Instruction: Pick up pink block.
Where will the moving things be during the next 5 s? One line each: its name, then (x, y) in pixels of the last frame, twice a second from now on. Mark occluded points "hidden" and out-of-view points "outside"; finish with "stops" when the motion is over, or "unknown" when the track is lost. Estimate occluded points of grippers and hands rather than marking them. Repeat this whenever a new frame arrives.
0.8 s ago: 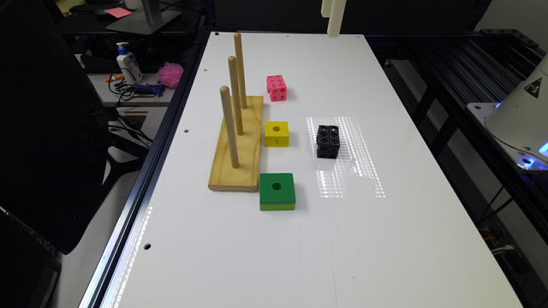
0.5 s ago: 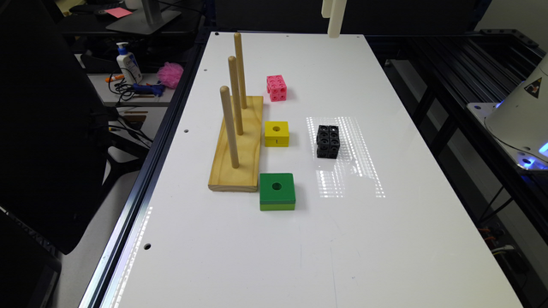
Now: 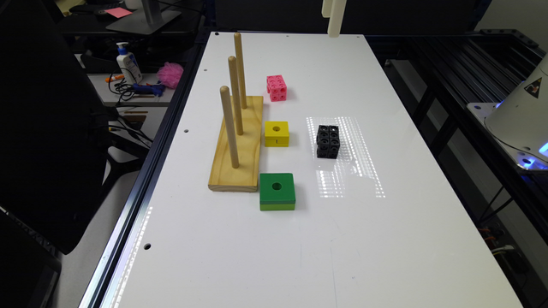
gripper: (329, 25) (326, 21) (313, 18) (297, 16) (298, 6) (297, 5) (293, 23) (289, 42) (287, 57) (285, 70) (284, 82)

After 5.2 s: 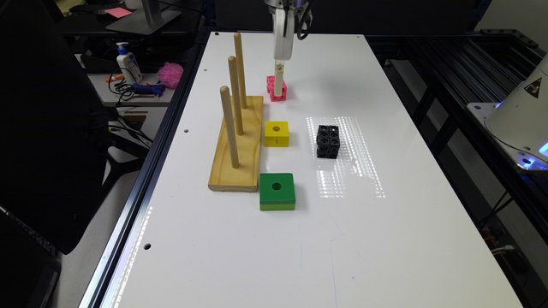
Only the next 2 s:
gripper: (280, 82) (278, 82) (276, 93) (276, 93) (275, 77)

